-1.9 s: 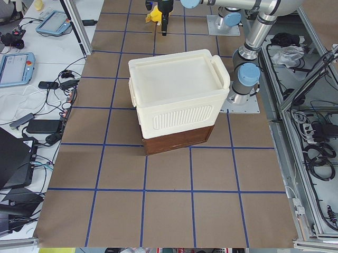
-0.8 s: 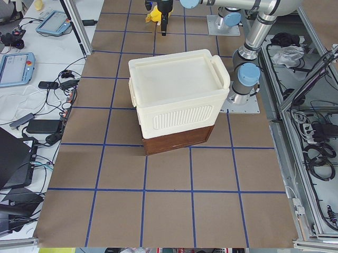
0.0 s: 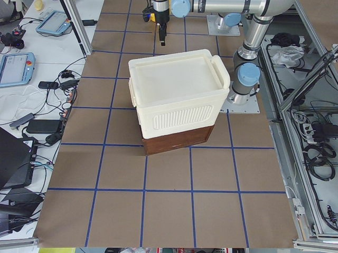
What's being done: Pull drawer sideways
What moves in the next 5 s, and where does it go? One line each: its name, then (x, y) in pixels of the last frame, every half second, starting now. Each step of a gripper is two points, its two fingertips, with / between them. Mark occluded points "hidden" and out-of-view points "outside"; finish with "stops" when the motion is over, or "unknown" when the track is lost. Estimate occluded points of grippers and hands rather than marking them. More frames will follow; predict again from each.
black gripper: (163, 45)/(163, 42) (162, 56)/(162, 52) (162, 66)/(161, 62) (161, 73)/(160, 69) (161, 80)/(160, 76) (161, 87)/(160, 83) (161, 90)/(160, 87) (161, 90)/(160, 87) stops

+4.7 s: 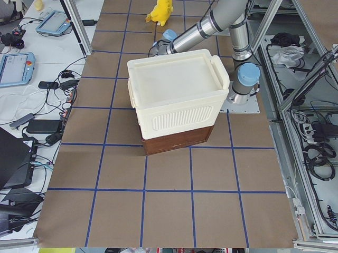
black gripper: (161, 89)/(160, 87) (160, 87)/(160, 85) (160, 84)/(159, 83) (160, 82)/(159, 81) (160, 81)/(159, 79) (159, 81)/(158, 78) (158, 81)/(157, 78) (157, 81)/(157, 78) (157, 83)/(156, 79) stops

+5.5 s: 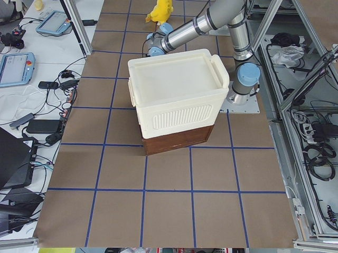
black gripper: (156, 83)/(155, 82) (156, 83)/(155, 82) (156, 82)/(156, 81) (156, 82)/(156, 80) (157, 81)/(156, 79) (157, 80)/(156, 78) (157, 79)/(157, 77) (158, 78)/(157, 76) (158, 78)/(157, 76) (158, 77)/(158, 75) (158, 76)/(158, 74)

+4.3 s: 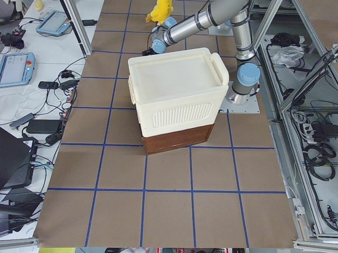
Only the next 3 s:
black gripper: (158, 77)/(157, 76) (158, 77)/(158, 74) (158, 76)/(159, 73) (158, 66)/(160, 62) (159, 47)/(162, 44) (159, 41)/(161, 38) (159, 37)/(160, 34)

